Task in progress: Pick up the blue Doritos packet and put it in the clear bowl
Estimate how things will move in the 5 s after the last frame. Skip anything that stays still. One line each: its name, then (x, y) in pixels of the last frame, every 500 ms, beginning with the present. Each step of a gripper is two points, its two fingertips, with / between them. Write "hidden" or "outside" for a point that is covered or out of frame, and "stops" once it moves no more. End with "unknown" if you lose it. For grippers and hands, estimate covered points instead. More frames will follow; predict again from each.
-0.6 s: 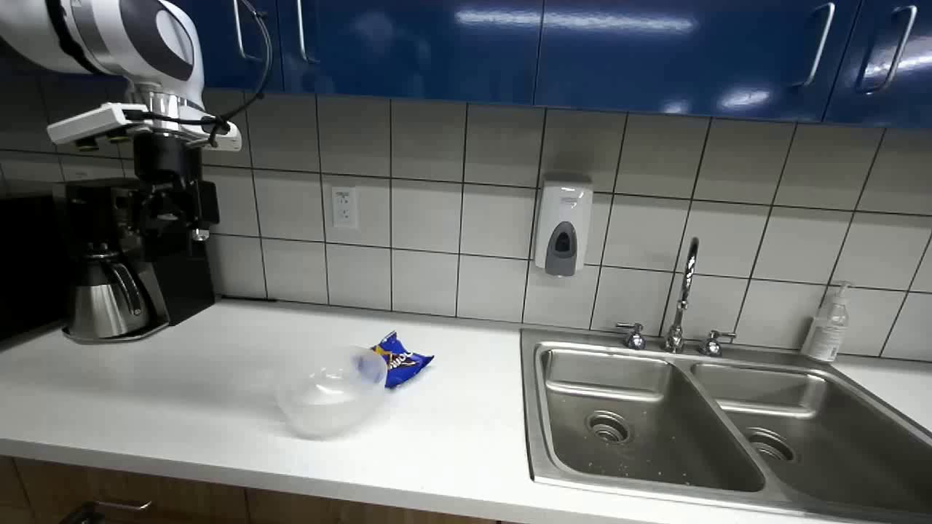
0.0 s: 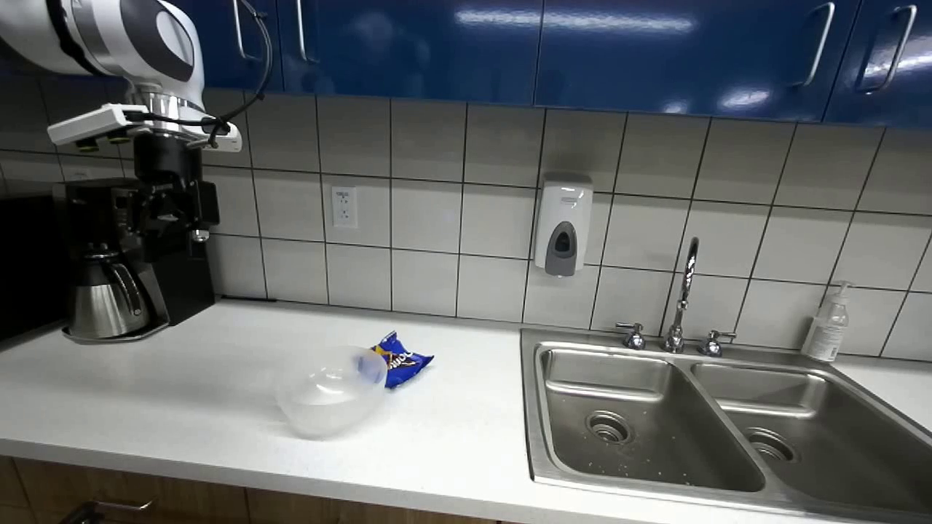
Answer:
gripper: (199, 259)/(154, 263) (273, 284)/(230, 287) (344, 309)/(305, 309) (370, 318)/(335, 316) (389, 326)/(361, 322) (401, 333)/(379, 327) (403, 343)/(385, 333) (402, 355)/(385, 343) (401, 363)/(385, 350) (400, 364)/(386, 352) (399, 362)/(394, 358)

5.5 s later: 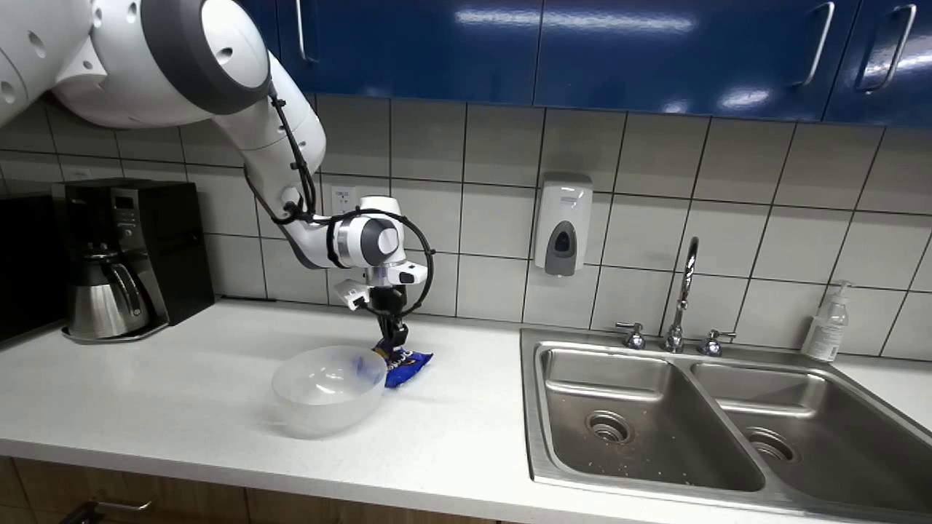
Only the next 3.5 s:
blue Doritos packet: (395, 364) (404, 352) (409, 322) (380, 319) (337, 328) (322, 344) (324, 365) (326, 386)
gripper: (397, 361)/(397, 361) (406, 346)/(406, 346) (415, 316)/(415, 316) (389, 300)/(389, 300) (341, 311)/(341, 310) (326, 344)/(326, 344) (331, 371)/(331, 371) (342, 357)/(334, 353)

